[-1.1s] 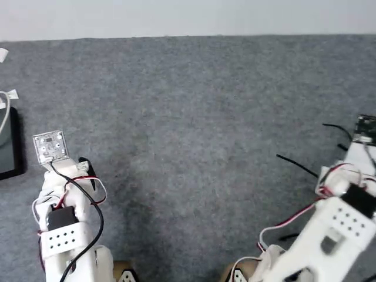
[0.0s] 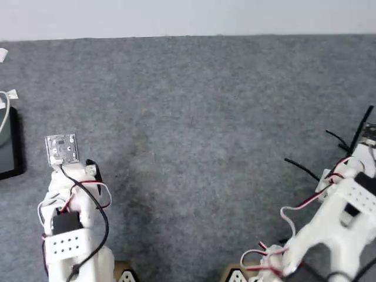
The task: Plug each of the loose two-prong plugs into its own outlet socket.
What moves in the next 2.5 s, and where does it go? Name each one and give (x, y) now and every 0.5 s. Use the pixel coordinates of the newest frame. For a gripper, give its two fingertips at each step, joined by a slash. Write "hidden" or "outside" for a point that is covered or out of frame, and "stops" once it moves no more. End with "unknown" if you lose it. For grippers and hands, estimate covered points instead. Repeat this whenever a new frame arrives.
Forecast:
white socket adapter with black-corded plugs: (349, 180) (321, 178) (293, 175) (288, 175) stops
left gripper: (89, 162)/(75, 167) (95, 174)/(81, 178) (101, 186)/(87, 189) (102, 193)/(89, 195) (103, 196)/(90, 198) (103, 196)/(90, 198)
right gripper: (364, 181)/(348, 173) (342, 189)/(327, 182) (319, 198)/(306, 192) (313, 204)/(301, 199) (311, 208)/(300, 203) (311, 208)/(300, 203)

